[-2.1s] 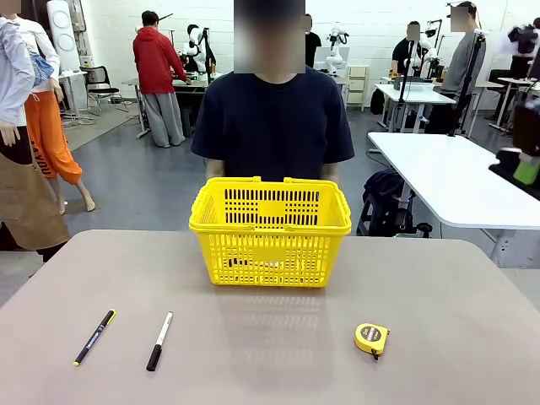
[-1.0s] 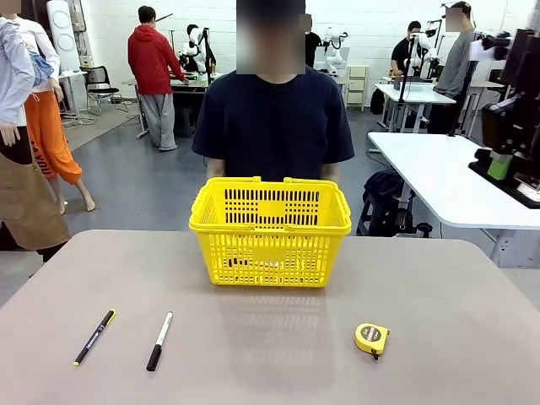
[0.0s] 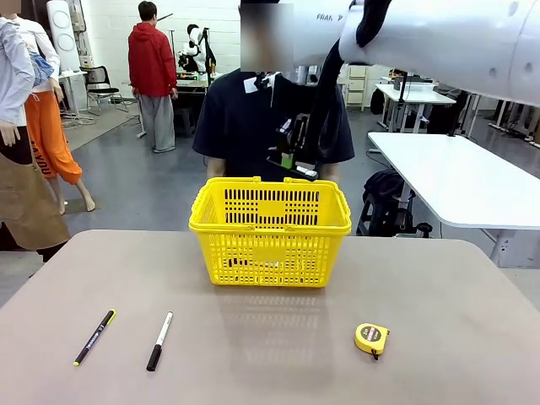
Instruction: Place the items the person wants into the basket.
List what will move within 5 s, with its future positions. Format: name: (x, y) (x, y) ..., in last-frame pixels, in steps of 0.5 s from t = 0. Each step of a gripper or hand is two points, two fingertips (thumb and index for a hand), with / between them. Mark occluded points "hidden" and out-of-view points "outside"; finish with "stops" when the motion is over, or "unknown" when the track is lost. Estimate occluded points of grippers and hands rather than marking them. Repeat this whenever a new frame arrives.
black stapler: (293, 167) (284, 196) (281, 224) (285, 230) (288, 254) (289, 264) stops
robot's right gripper: (292, 163)/(285, 168) (284, 194)/(279, 199) (282, 223)/(278, 228) (288, 224)/(282, 233) (287, 221)/(281, 232) (287, 209)/(278, 225) (341, 137)/(328, 156) (535, 163)/(495, 193) outside/(525, 262) outside/(518, 266) outside/(518, 266)

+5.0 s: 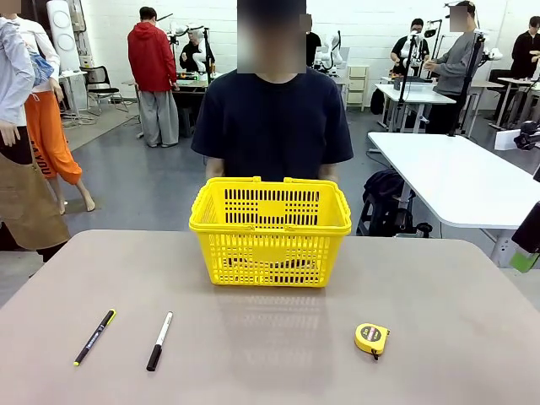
person's hand: outside outside outside outside outside (339, 181)/(343, 187) (365, 207)/(376, 218) (363, 233)/(374, 257) (357, 240)/(370, 269) (356, 237)/(370, 266) (356, 236)/(369, 264)
robot's right gripper: outside/(518, 266) outside outside outside outside outside outside outside outside outside (534, 155)/(529, 153)

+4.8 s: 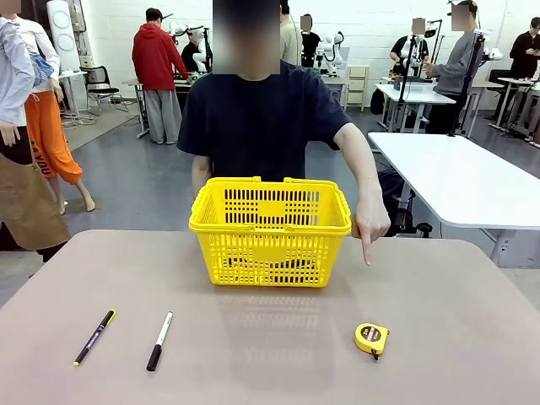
person's hand: (354, 236)/(369, 265) (357, 235)/(371, 263) (359, 235)/(372, 262) (360, 237)/(373, 266) (360, 237)/(373, 266) (360, 237)/(373, 266) (358, 237)/(371, 267) (359, 237)/(371, 265) (364, 225)/(370, 237) outside outside
robot's right gripper: outside (416, 209)/(387, 211) (414, 234)/(379, 236) (418, 234)/(382, 237) (417, 234)/(382, 236) (404, 258)/(363, 262) (393, 307)/(347, 305) (400, 332)/(354, 327) (394, 339)/(350, 331) (391, 346)/(347, 337) (387, 350)/(347, 341)

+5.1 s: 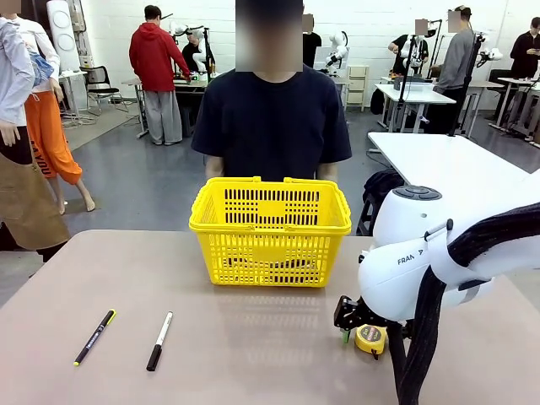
yellow tape measure: (371, 338) (379, 328) (386, 317) (390, 276) (393, 215) (395, 153) (395, 138) (357, 139) (294, 152) (293, 149) (292, 147)
robot's right gripper: (380, 350)/(352, 344) (376, 346)/(358, 343) (385, 345)/(355, 343) (428, 258)/(393, 261) (421, 166)/(380, 170) (414, 149)/(371, 152) (414, 146)/(371, 149) (367, 146)/(336, 149) (304, 156)/(280, 159) (299, 151)/(276, 155) (299, 151)/(277, 155)

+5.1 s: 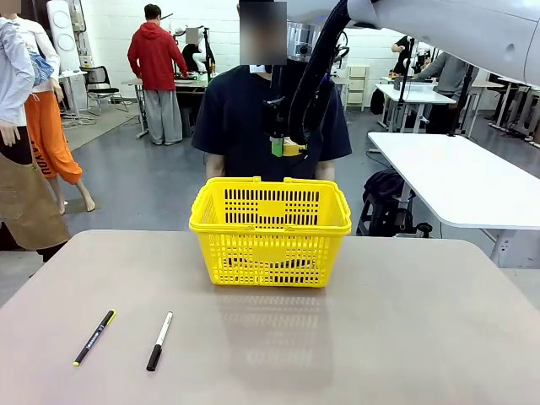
yellow tape measure: (292, 147) (291, 186) (291, 214) (291, 223) (278, 249) (274, 255) stops
robot's right gripper: (300, 152)/(279, 157) (295, 185)/(281, 197) (292, 212)/(280, 223) (292, 221)/(275, 234) (290, 219)/(273, 233) (294, 214)/(275, 227) (383, 145)/(351, 145) (465, 242)/(430, 248) (442, 265)/(405, 270) (441, 266)/(404, 272) (453, 257)/(422, 265)

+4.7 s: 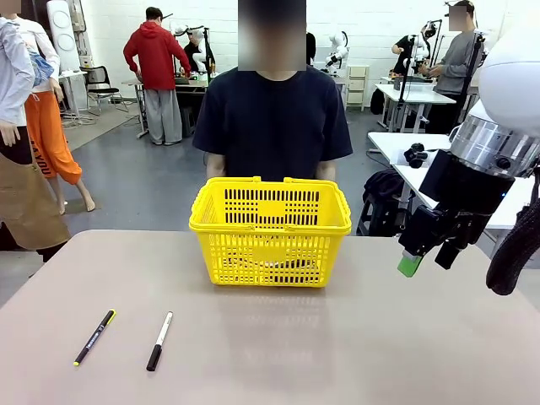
robot's right gripper: (441, 266)/(404, 272) (469, 247)/(445, 257) (469, 247)/(445, 257) (486, 235)/(474, 250) (471, 249)/(448, 260) (495, 216)/(480, 226) outside outside outside stops

